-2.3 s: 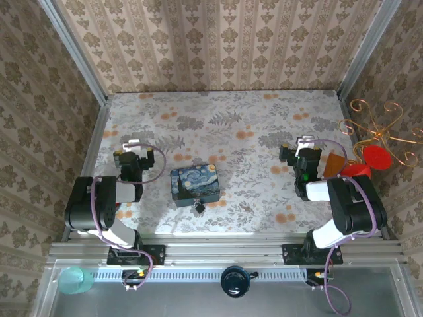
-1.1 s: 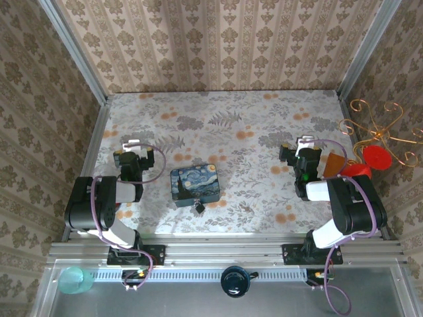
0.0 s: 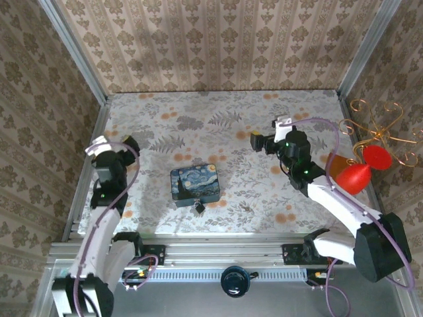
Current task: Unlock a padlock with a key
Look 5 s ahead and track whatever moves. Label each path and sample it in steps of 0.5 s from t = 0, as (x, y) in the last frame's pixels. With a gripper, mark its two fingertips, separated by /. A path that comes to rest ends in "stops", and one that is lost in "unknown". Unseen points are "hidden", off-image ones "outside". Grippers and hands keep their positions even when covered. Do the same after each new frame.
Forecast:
small silver keys on ring: (246, 208) (246, 208) (246, 208) hidden hidden hidden hidden (231, 184) (226, 178) (221, 170) (213, 162)
robot's left gripper: (104, 151)/(125, 137) (133, 169)/(152, 159) (145, 181)/(167, 176) (145, 180)/(166, 175) (145, 179)/(167, 175) (145, 179)/(166, 175) (146, 179)/(167, 175) (165, 176)/(185, 175) (197, 170)/(210, 170) (197, 163)/(211, 169) (211, 161)/(219, 173)
robot's right gripper: (256, 130)/(280, 125) (233, 144)/(253, 140) (225, 187)/(243, 180) (245, 204)/(257, 201) (245, 207)/(253, 205) (245, 209)/(251, 208) (246, 207)/(246, 207) (238, 191)/(238, 191) (223, 171)/(224, 171) (224, 165)/(224, 165) (217, 158)/(217, 158)

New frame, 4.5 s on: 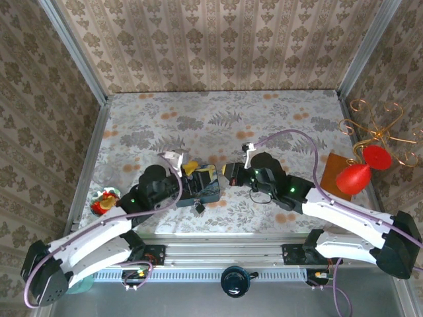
small silver keys on ring: (221, 170) (213, 162) (212, 164) (210, 165) (210, 164) (207, 163) (207, 163) (206, 163) (207, 164) (211, 160) hidden
robot's left gripper: (198, 163)/(211, 168) (211, 161)/(219, 174) (214, 159)/(218, 168) (214, 164)/(215, 167) (213, 163)/(216, 170) (214, 162)/(217, 169) (215, 164)/(216, 167) (211, 158)/(213, 165) (212, 163)/(212, 163) (212, 155)/(212, 156) (215, 154)/(215, 154)
robot's right gripper: (224, 166)/(224, 166) (217, 158)/(217, 158) (212, 162)/(212, 162) (212, 160)/(213, 160) (213, 159)/(213, 159) (210, 158)/(210, 158) (208, 157)/(209, 157) (208, 157)/(209, 157) (208, 157)/(208, 157) (218, 153)/(223, 153) (232, 166)/(242, 158)

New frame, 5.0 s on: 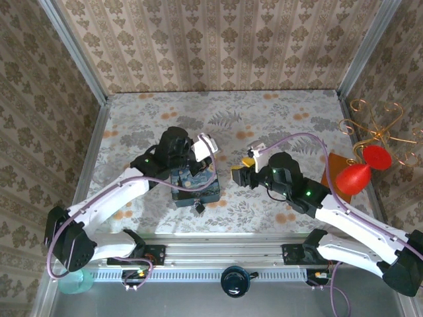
small silver keys on ring: hidden hidden hidden (226, 183) (224, 182) (225, 163) (224, 154) (223, 150) (223, 148) (222, 147) (217, 143)
robot's left gripper: (215, 154)/(215, 154) (220, 177)/(220, 177) (221, 184)/(221, 185) (222, 185)/(222, 185) (221, 184)/(221, 184) (200, 152)/(206, 160) (205, 143)/(209, 144) (213, 144)/(215, 144) (217, 143)/(219, 143) (219, 142)/(219, 142) (212, 134)/(213, 134)
robot's right gripper: (231, 166)/(242, 159) (224, 181)/(229, 170) (223, 182)/(226, 175) (223, 182)/(225, 177) (225, 180)/(225, 179) (230, 160)/(230, 160) (229, 152)/(229, 152) (229, 149)/(230, 149) (225, 149)/(226, 149) (226, 148)/(226, 148) (229, 144)/(234, 145)

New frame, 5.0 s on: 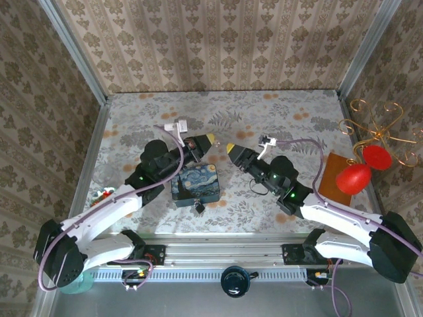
blue Starry Night tin box: (195, 186) (195, 186) (195, 186) (195, 186) (195, 186) (195, 186) (195, 186) (195, 183) (194, 165) (194, 157) (194, 157)
small silver keys on ring: (217, 143) (217, 149) (216, 150) (215, 150) (216, 151) (224, 156) (229, 162) (227, 168) (231, 167) (232, 166) (231, 172)
robot's left gripper: (212, 134)/(212, 134) (216, 144)/(217, 144) (215, 144)/(215, 144) (215, 144)/(216, 144) (211, 142)/(215, 143) (183, 173)/(195, 174) (185, 203)/(198, 203) (194, 201)/(207, 199) (193, 180)/(205, 178) (189, 176)/(201, 175) (189, 175)/(201, 174)
robot's right gripper: (229, 144)/(234, 145) (218, 148)/(222, 147) (219, 148)/(222, 148) (216, 150)/(217, 150) (216, 150)/(216, 150) (231, 158)/(231, 158) (232, 161)/(233, 161) (231, 167)/(231, 167) (233, 167)/(234, 166) (234, 166)/(235, 166) (234, 172)/(234, 172)

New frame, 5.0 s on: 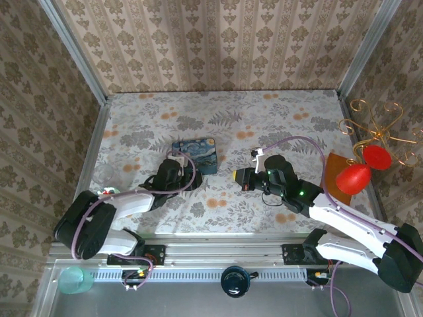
blue Starry Night tin box: (194, 157) (195, 156) (196, 155) (196, 155) (197, 156) (201, 160) (204, 162) (206, 161) stops
small silver keys on ring: (231, 172) (231, 172) (230, 172) (229, 173) (227, 179) (220, 186) (216, 187) (216, 182) (216, 179) stops
robot's left gripper: (189, 175)/(201, 174) (195, 175)/(204, 174) (199, 172)/(203, 172) (199, 173)/(204, 172) (202, 173)/(204, 173) (207, 177)/(208, 177) (208, 176)/(210, 175) (209, 175)/(211, 174) (210, 173)/(212, 172) stops
robot's right gripper: (234, 172)/(234, 172) (233, 172)/(234, 172) (232, 172)/(233, 171) (232, 173)/(233, 173) (231, 177)/(231, 177) (220, 188)/(221, 188) (217, 188)/(217, 188) (219, 181)/(219, 181) stops

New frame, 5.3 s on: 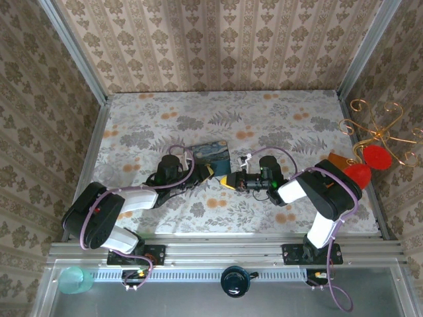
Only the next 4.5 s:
small silver keys on ring: (219, 180) (218, 179) (217, 178) (219, 177) (225, 188) (229, 197) hidden hidden hidden hidden
robot's left gripper: (212, 172)/(213, 170) (213, 172)/(214, 171) (213, 172)/(214, 170) (213, 170)/(214, 169) (218, 170)/(219, 169) (219, 170)/(220, 169) (213, 172)/(215, 171) (208, 179)/(212, 177) (204, 181)/(210, 179) (199, 182)/(205, 180)
robot's right gripper: (221, 180)/(221, 180) (220, 179)/(220, 179) (219, 179)/(219, 179) (221, 175)/(221, 175) (225, 171)/(225, 171) (225, 173)/(225, 173) (227, 187)/(232, 187) (226, 197)/(234, 197) (225, 195)/(231, 196) (223, 196)/(226, 196)

